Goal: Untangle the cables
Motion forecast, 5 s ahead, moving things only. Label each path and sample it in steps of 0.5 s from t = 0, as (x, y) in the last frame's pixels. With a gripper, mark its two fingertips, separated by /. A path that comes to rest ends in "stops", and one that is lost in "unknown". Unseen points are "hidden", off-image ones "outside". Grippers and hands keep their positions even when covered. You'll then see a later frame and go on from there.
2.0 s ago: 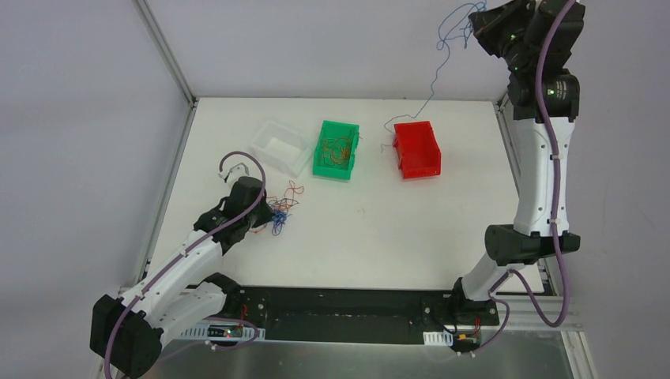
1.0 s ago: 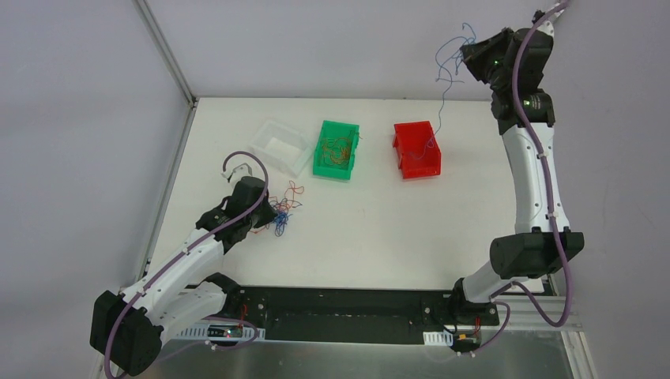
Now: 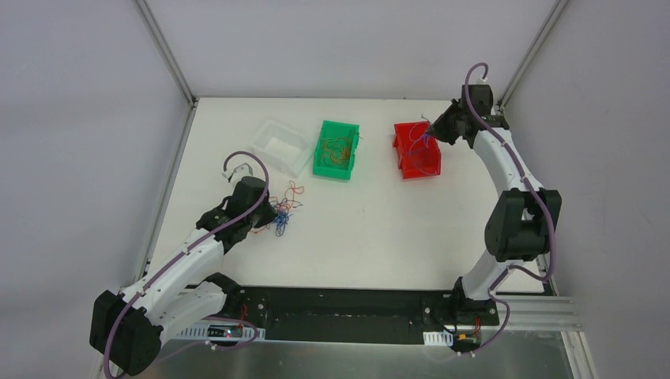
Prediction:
long blue cable: (418, 144) (418, 157) (412, 124) (414, 128) (416, 145) (416, 154) stops
robot's right gripper: (428, 131)/(428, 131) (416, 148)/(416, 148) (415, 106)/(415, 106) (420, 98)/(420, 98) (425, 139)/(425, 139) (428, 144)/(428, 144) (416, 156)/(416, 156) (420, 133)/(430, 137) (432, 158)/(449, 171) (430, 167)/(436, 174) (430, 154)/(430, 154)

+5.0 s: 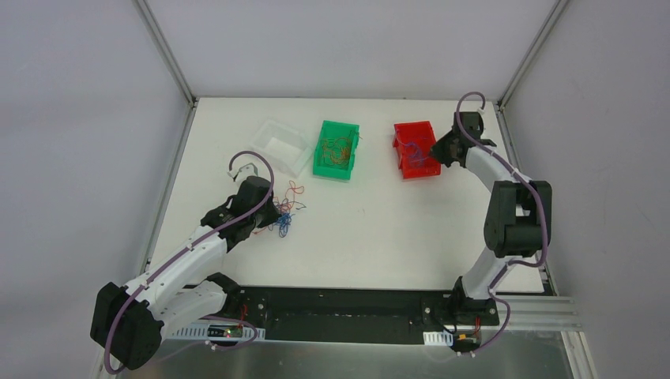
orange cable: (281, 204) (281, 204) (281, 204) (281, 204) (281, 204) (281, 204) (281, 204) (281, 204) (284, 208) (294, 220) (321, 224)
blue and purple cable bundle: (284, 222) (284, 222) (284, 222) (284, 222) (284, 222) (284, 222) (284, 222) (284, 222) (292, 222) (316, 222) (333, 230)
black cable: (287, 213) (287, 213) (287, 213) (287, 213) (287, 213) (287, 213) (287, 213) (287, 213) (296, 213) (322, 216) (333, 227)
robot's left gripper: (278, 210)/(278, 210) (278, 211)/(278, 211) (278, 211)/(278, 211) (278, 211)/(278, 211) (278, 211)/(278, 211) (278, 211)/(278, 211) (278, 211)/(278, 211) (278, 211)/(278, 211) (282, 210)/(282, 210) (316, 210)/(316, 210) (316, 201)/(342, 203)
robot's right gripper: (429, 153)/(429, 153) (413, 154)/(413, 154) (416, 146)/(421, 149) (404, 133)/(418, 139) (393, 137)/(405, 138) (404, 137)/(404, 137) (419, 143)/(419, 143) (415, 152)/(415, 152) (412, 147)/(420, 150) (404, 145)/(424, 152) (384, 185)/(403, 191)

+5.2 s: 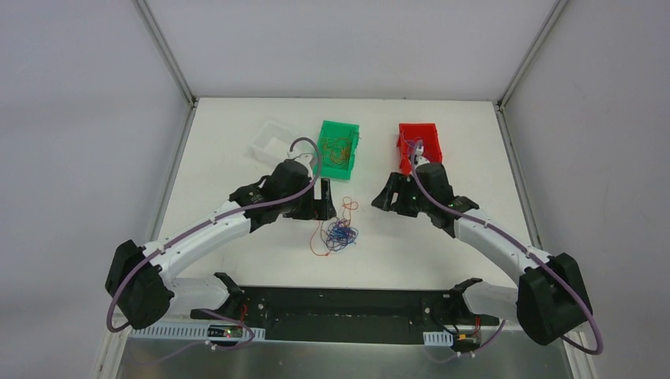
orange cable: (334, 225) (334, 225) (334, 225) (323, 219) (314, 215) (305, 213) (302, 211) (307, 211) stops
blue and purple cable bundle: (340, 235) (340, 235) (341, 235) (377, 222) (403, 213) (411, 215) (414, 218) (408, 220) stops
black cable: (338, 232) (338, 232) (339, 232) (358, 221) (372, 214) (372, 213) (369, 215) stops
robot's left gripper: (310, 211)/(336, 213) (309, 228)/(329, 229) (316, 228)/(329, 228) (303, 222)/(303, 222) (276, 213)/(276, 213) (267, 208)/(267, 208) (262, 205)/(262, 205) (275, 202)/(275, 202) stops
robot's right gripper: (373, 203)/(389, 206) (349, 227)/(358, 226) (348, 236)/(349, 235) (370, 219)/(370, 219) (416, 213)/(416, 213) (426, 213)/(426, 213) (420, 211)/(423, 213) (368, 205)/(392, 204) (346, 223)/(367, 216) (342, 223)/(363, 216) (340, 224)/(358, 218)

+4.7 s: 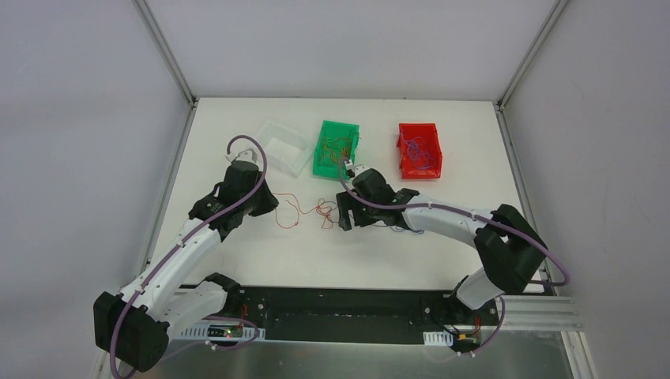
orange cable: (308, 211) (308, 211) (316, 208) (325, 204) (296, 200) (236, 196) (270, 179) (291, 122) (326, 87) (332, 125) (333, 137)
blue and purple cable bundle: (408, 220) (408, 220) (408, 220) (420, 225) (425, 227) stops
black cable: (366, 217) (366, 217) (386, 222) (416, 222) (423, 221) (426, 219) (421, 216) stops
robot's left gripper: (277, 200)/(277, 200) (277, 200)/(277, 200) (274, 199)/(274, 199) (259, 197)/(259, 197) (230, 184)/(230, 184) (218, 177)/(218, 177) (247, 143)/(247, 143) (284, 78)/(284, 78) (305, 40)/(305, 40) (317, 102)/(317, 102) (333, 128)/(333, 128)
robot's right gripper: (340, 224)/(360, 217) (340, 219)/(354, 215) (360, 211)/(360, 211) (409, 208)/(409, 208) (426, 207)/(426, 207) (422, 209)/(422, 209) (414, 205)/(414, 205) stops

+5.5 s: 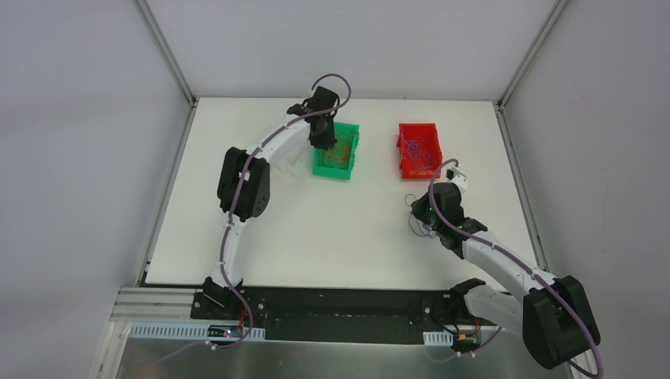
blue and purple cable bundle: (426, 225) (392, 222) (358, 220) (337, 218) (337, 218) (336, 219) (333, 219) (333, 218) (334, 217) (338, 213) (324, 213)
black cable: (420, 216) (381, 218) (341, 221) (317, 223) (317, 223) (317, 223) (317, 223) (317, 223) (317, 222) (320, 216) (308, 207)
robot's left gripper: (329, 147)/(332, 146) (297, 128)/(327, 126) (256, 171)/(288, 167) (281, 196)/(310, 193) (298, 204)/(322, 202) (306, 214)/(325, 212) (315, 212)/(320, 212) (316, 212)/(319, 211) (314, 210)/(318, 209) (307, 203)/(307, 203) (263, 199)/(263, 199)
robot's right gripper: (414, 204)/(414, 204) (399, 207)/(399, 207) (328, 193)/(334, 192) (374, 193)/(394, 195) (361, 218)/(374, 219) (345, 217)/(355, 216) (341, 215)/(352, 212) (339, 210)/(349, 204) (337, 210)/(343, 206) (351, 203)/(351, 203) (415, 184)/(415, 184)

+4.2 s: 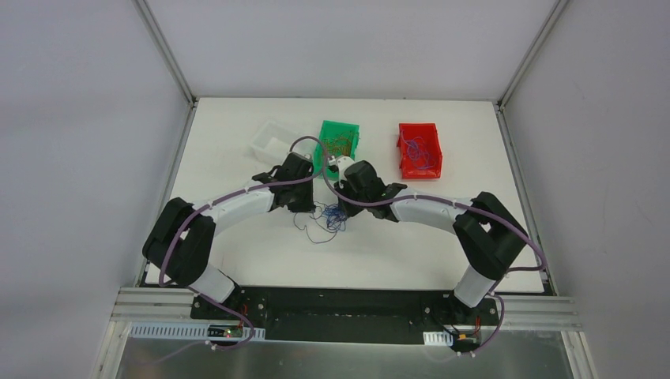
blue and purple cable bundle: (334, 217) (342, 211) (296, 219) (295, 219) (295, 219) (298, 219) (309, 216) stops
black cable: (317, 222) (322, 212) (288, 204) (292, 205) (290, 204) (312, 202) (342, 197) (347, 197) (341, 189) (334, 180) (303, 141)
robot's left gripper: (315, 209)/(315, 209) (292, 202)/(292, 202) (254, 196)/(254, 196) (273, 195)/(273, 195) (272, 200)/(272, 200) (262, 199)/(262, 199) (244, 196)/(244, 196) (245, 186)/(245, 186) (321, 162)/(321, 162) (314, 150)/(314, 150) (272, 104)/(272, 104)
robot's right gripper: (339, 207)/(339, 207) (368, 197)/(368, 197) (419, 185)/(420, 186) (335, 190)/(350, 193) (304, 193)/(318, 201) (351, 194)/(351, 194) (458, 191)/(458, 191) (451, 200)/(451, 200) (400, 175)/(400, 175) (356, 170)/(356, 170) (300, 104)/(300, 104)

